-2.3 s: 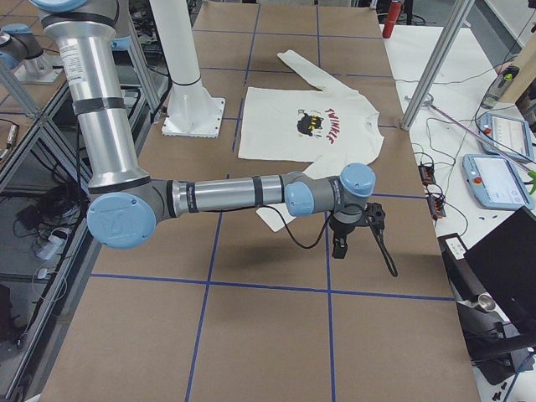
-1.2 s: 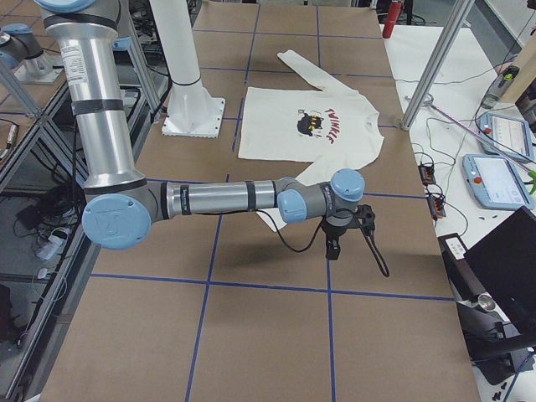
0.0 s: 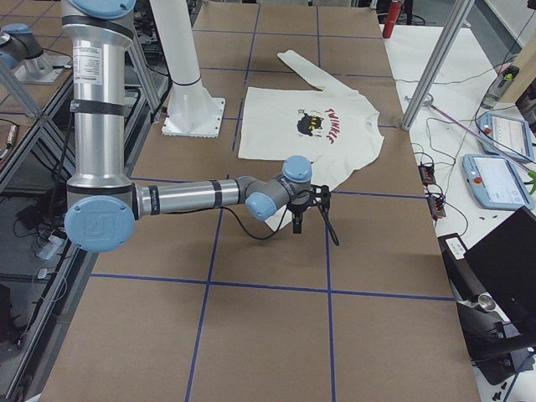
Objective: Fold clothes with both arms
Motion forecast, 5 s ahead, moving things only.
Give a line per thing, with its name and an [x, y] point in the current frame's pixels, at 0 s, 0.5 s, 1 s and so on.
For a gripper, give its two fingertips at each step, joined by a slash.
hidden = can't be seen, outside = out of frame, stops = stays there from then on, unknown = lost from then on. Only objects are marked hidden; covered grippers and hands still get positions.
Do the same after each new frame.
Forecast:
cream long-sleeve shirt: [311, 131] [311, 131] [311, 131] [311, 131] [311, 131] [311, 129] [311, 126] [311, 123] stops
robot's left gripper: [313, 1]/[310, 7] [313, 2]/[310, 9] [313, 3]/[310, 9] [313, 3]/[310, 9] [313, 3]/[310, 9] [314, 3]/[310, 9] [314, 3]/[311, 9] [315, 2]/[311, 8] [314, 3]/[310, 9] [314, 6]/[309, 11] [305, 28]/[303, 33]
robot's right gripper: [298, 209]/[298, 231] [281, 214]/[278, 235] [281, 216]/[278, 234] [279, 221]/[275, 237] [277, 228]/[277, 228] [287, 199]/[287, 199] [316, 135]/[316, 135] [333, 93]/[333, 93] [323, 75]/[323, 75] [319, 72]/[317, 79] [325, 74]/[320, 90]

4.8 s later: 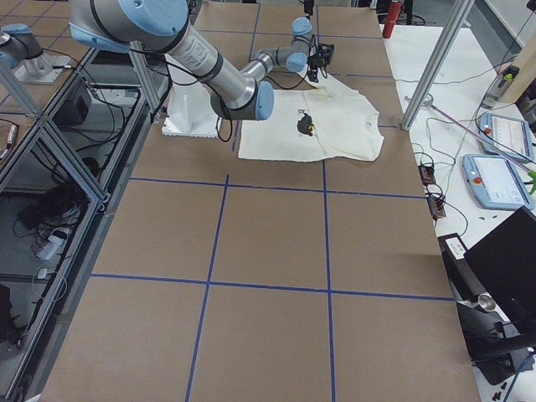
robot's left gripper: [310, 17]/[307, 22] [297, 41]/[297, 45] [293, 48]/[294, 53] [291, 50]/[292, 55] [290, 53]/[291, 57] [292, 54]/[292, 56] [293, 54]/[293, 54] [310, 60]/[310, 60] [325, 72]/[325, 72] [329, 104]/[330, 104] [327, 125]/[328, 126]
robot's right gripper: [322, 68]/[317, 83] [330, 91]/[323, 108] [332, 116]/[325, 134] [331, 118]/[324, 136] [330, 118]/[324, 136] [329, 118]/[323, 135] [329, 118]/[323, 136] [326, 129]/[319, 147] [322, 140]/[316, 159] [320, 146]/[315, 166] [321, 147]/[316, 167]

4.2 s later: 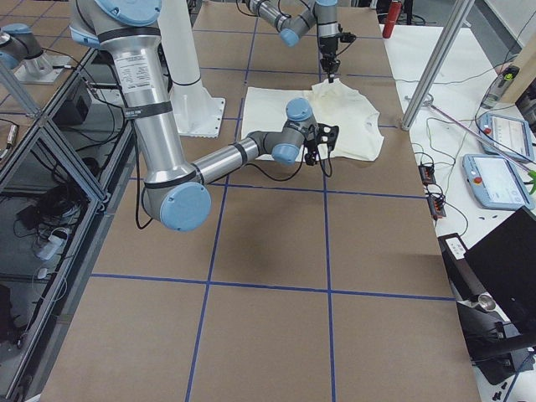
robot's left gripper: [330, 84]/[331, 84] [327, 114]/[328, 115] [330, 128]/[330, 128] [330, 120]/[336, 121] [320, 89]/[325, 88] [313, 81]/[318, 80] stops
robot's right gripper: [321, 144]/[315, 163] [320, 146]/[315, 166] [321, 148]/[316, 168] [319, 148]/[314, 168] [300, 137]/[293, 156] [268, 125]/[259, 141] [251, 139]/[241, 150] [245, 147]/[235, 158] [243, 151]/[235, 159] stops

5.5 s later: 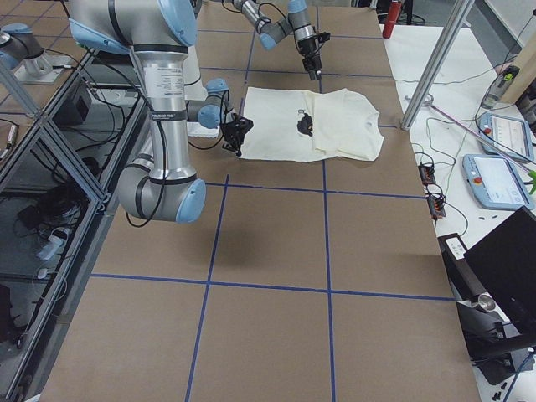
robot's left gripper: [314, 81]/[319, 80] [304, 83]/[310, 84] [278, 79]/[283, 84] [258, 82]/[263, 88] [250, 84]/[255, 90] [248, 86]/[251, 91] stops
robot's right gripper: [239, 156]/[239, 156] [240, 148]/[240, 148] [240, 142]/[240, 142] [240, 141]/[240, 141] stops

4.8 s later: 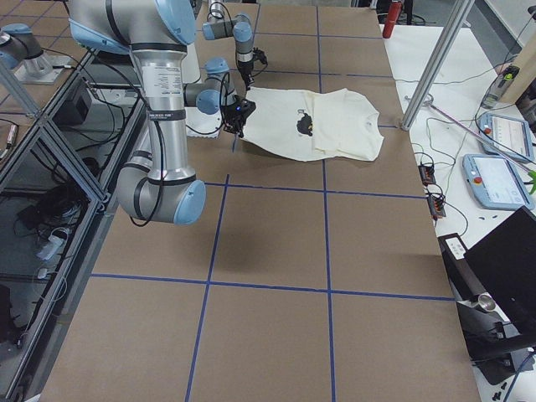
cream long-sleeve shirt: [311, 124] [304, 122] [302, 121] [308, 122] [315, 123] [320, 124] [323, 124] [327, 125] stops
robot's left gripper: [248, 91]/[248, 91] [247, 85]/[247, 85] [242, 73]/[242, 73] [245, 65]/[245, 65] [271, 66]/[271, 66] [298, 67]/[298, 67] [322, 76]/[322, 76] [336, 78]/[336, 78] [338, 79]/[338, 80] stops
robot's right gripper: [242, 137]/[242, 137] [240, 136]/[240, 136] [227, 134]/[227, 134] [238, 125]/[238, 125] [275, 129]/[275, 129] [311, 142]/[311, 142] [337, 153]/[337, 153] [350, 156]/[350, 156] [352, 157]/[352, 157] [353, 159]/[353, 159] [354, 155]/[354, 156]

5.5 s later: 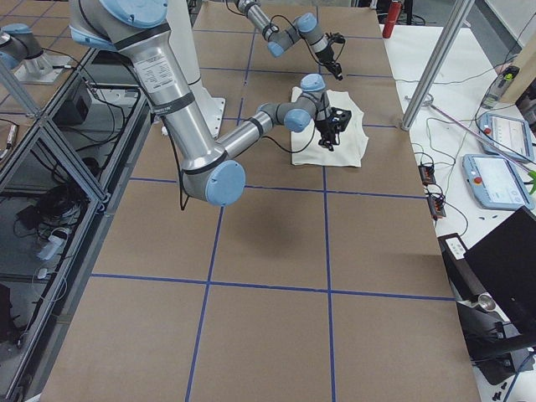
cream long-sleeve shirt: [328, 128] [328, 128] [328, 128] [328, 128] [328, 128] [328, 128] [328, 128] [318, 130] [287, 137] [257, 145] [256, 146]
robot's left gripper: [338, 79]/[341, 80] [338, 79]/[341, 80] [338, 78]/[341, 80] [338, 77]/[341, 78] [338, 77]/[341, 78] [338, 77]/[341, 78] [338, 77]/[341, 78] [337, 77]/[340, 78] [328, 77]/[331, 78] [307, 82]/[312, 82] [289, 84]/[294, 86]
robot's right gripper: [334, 146]/[331, 151] [311, 150]/[303, 159] [306, 151]/[296, 159] [303, 150]/[292, 158] [301, 153]/[289, 162] [302, 157]/[290, 165] [297, 161]/[296, 162] [293, 150]/[293, 151] [248, 138]/[247, 138] [206, 137]/[205, 137] [237, 129]/[225, 138]

